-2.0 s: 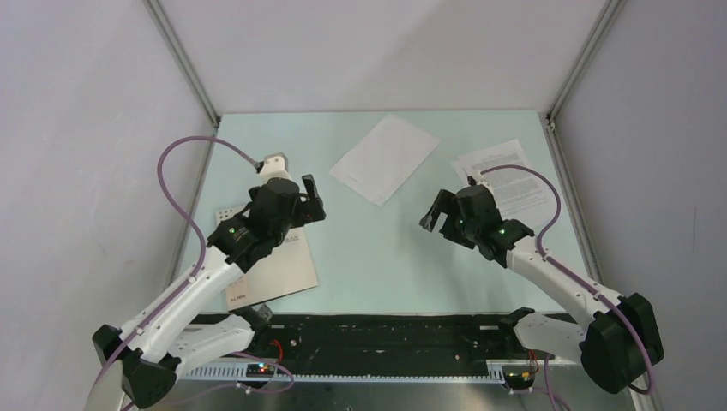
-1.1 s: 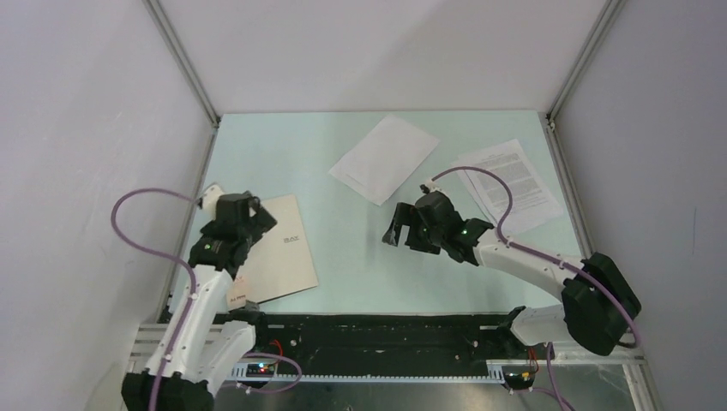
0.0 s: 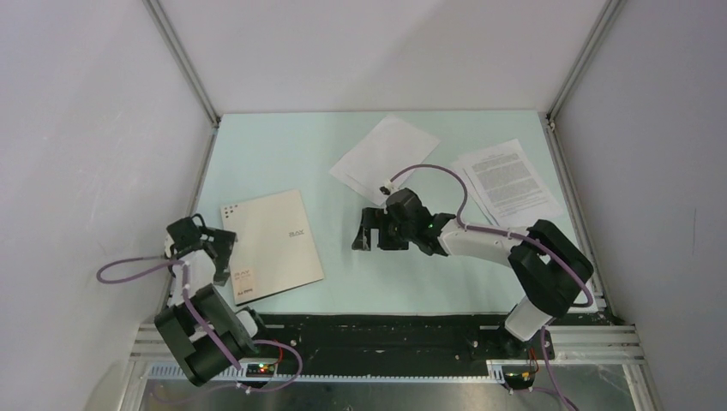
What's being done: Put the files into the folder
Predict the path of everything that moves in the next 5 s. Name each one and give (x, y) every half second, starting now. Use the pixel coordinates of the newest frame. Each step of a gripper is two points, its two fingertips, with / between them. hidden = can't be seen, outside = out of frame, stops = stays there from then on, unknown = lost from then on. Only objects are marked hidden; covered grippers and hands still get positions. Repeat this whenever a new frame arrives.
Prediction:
beige folder with black interior: (271, 246) (288, 232) (309, 225) (334, 233) (346, 236) (346, 236) (346, 236) (346, 233) (346, 230) (339, 224) (334, 229)
robot's left gripper: (228, 272)/(235, 242) (245, 252)/(263, 227) (269, 245)/(294, 228) (296, 257)/(324, 244) (309, 253)/(336, 239) (297, 247)/(325, 233) (295, 248)/(322, 234) (296, 256)/(322, 240) (301, 251)/(326, 234) (296, 213)/(321, 194) (284, 188)/(311, 169)
robot's right gripper: (353, 246)/(379, 246) (339, 235)/(364, 235) (338, 236)/(363, 235) (360, 245)/(386, 247) (386, 264)/(410, 275) (355, 266)/(372, 280) (351, 260)/(363, 275) (355, 253)/(362, 267) (364, 261)/(365, 262) (355, 255)/(355, 255) (341, 260)/(341, 260)

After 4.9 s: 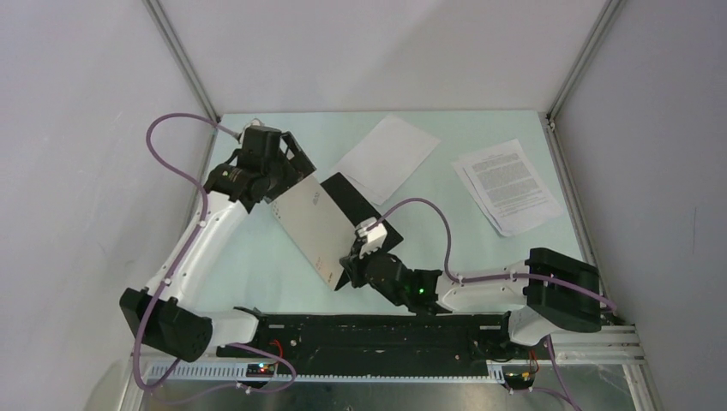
beige folder with black interior: (334, 229) (337, 229) (351, 222) (347, 218) (351, 230) (364, 246) (385, 238) (379, 242) (378, 249) (376, 250) (372, 255)
robot's left gripper: (284, 187)/(312, 167) (288, 195)/(297, 189) (289, 207)/(289, 207) (292, 201)/(292, 201) (291, 208)/(291, 208) (311, 207)/(311, 207) (329, 199)/(329, 199) (289, 189)/(309, 183) (303, 196)/(319, 191) (311, 222)/(326, 216) (314, 219)/(328, 214)
robot's right gripper: (342, 259)/(342, 259) (339, 263)/(339, 263) (333, 280)/(356, 260) (359, 253)/(385, 238) (371, 251)/(398, 232) (399, 218)/(430, 213) (403, 220)/(431, 220) (401, 230)/(428, 231) (386, 244)/(408, 242) (381, 247)/(387, 247) (376, 256)/(378, 256)

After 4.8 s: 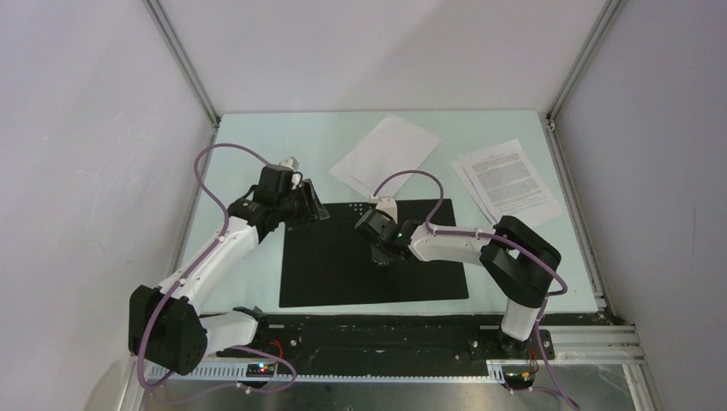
robot's left gripper: (312, 219)/(327, 214) (321, 236)/(335, 229) (314, 256)/(327, 245) (314, 256)/(326, 244) (313, 256)/(326, 244) (313, 256)/(325, 243) (312, 256)/(325, 243) (312, 256)/(324, 243) (311, 255)/(323, 243) (304, 254)/(316, 241) (303, 253)/(314, 240)
robot's right gripper: (377, 253)/(380, 253) (374, 260)/(377, 259) (377, 264)/(383, 263) stops

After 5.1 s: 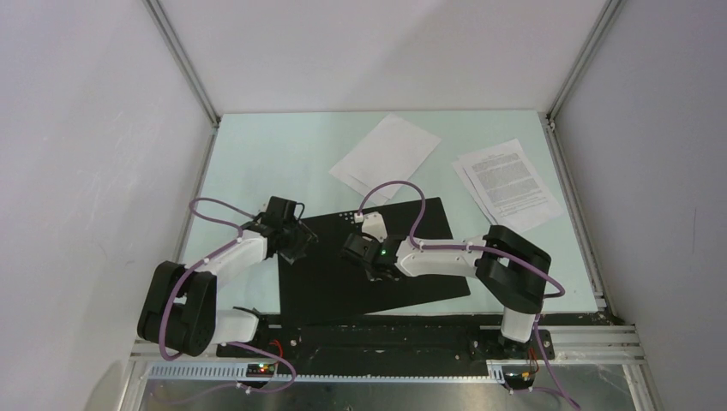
robot's right gripper: (380, 268)/(381, 268) (381, 267)/(381, 267) (398, 271)/(399, 270) (378, 265)/(385, 263) (377, 267)/(382, 265) stops

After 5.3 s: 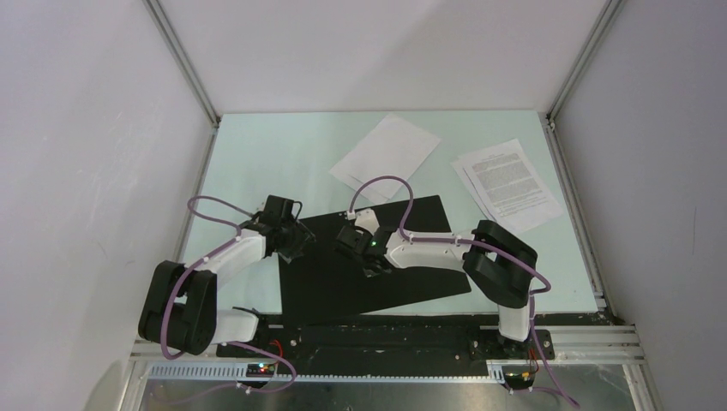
robot's left gripper: (300, 253)/(312, 240) (300, 253)/(312, 240) (300, 253)/(312, 240) (300, 253)/(312, 240) (300, 252)/(312, 239) (309, 249)/(325, 239) (317, 242)/(338, 233) (317, 233)/(339, 224) stops
robot's right gripper: (380, 265)/(380, 265) (381, 265)/(381, 265) (382, 265)/(382, 265) (383, 262)/(383, 262) (381, 259)/(381, 259) (377, 250)/(380, 249) (380, 238)/(393, 235) (392, 259)/(395, 259) (375, 255)/(377, 255) (365, 235)/(367, 235) (361, 234)/(367, 234)

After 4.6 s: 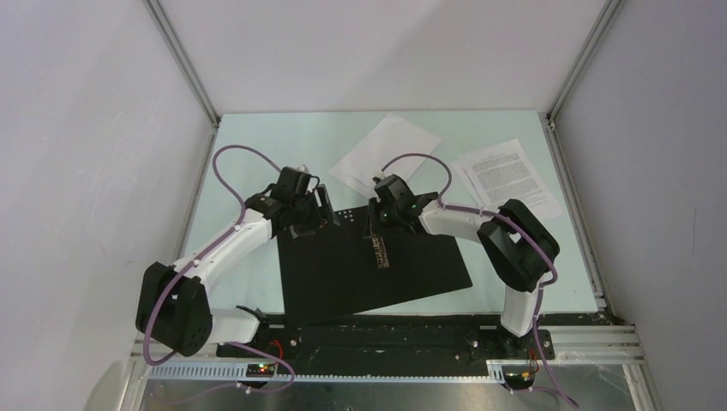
beige folder with black interior: (371, 259) (371, 259) (371, 259) (369, 259) (360, 258) (352, 258) (346, 256) (341, 255) stops
robot's left gripper: (315, 230)/(338, 222) (318, 232)/(341, 224) (326, 230)/(348, 225) (326, 233)/(345, 227) (313, 236)/(332, 230) (306, 232)/(325, 224) (303, 226)/(322, 217) (309, 202)/(333, 190) (327, 156)/(349, 145) (331, 153)/(351, 142) (340, 160)/(358, 145)
robot's right gripper: (364, 235)/(368, 235) (358, 231)/(367, 231) (380, 225)/(396, 225) (378, 244)/(393, 242) (374, 244)/(380, 242) (364, 247)/(367, 247) (341, 244)/(347, 245) (350, 230)/(374, 235) (383, 179)/(402, 191) (382, 184)/(398, 198) (380, 181)/(395, 196)

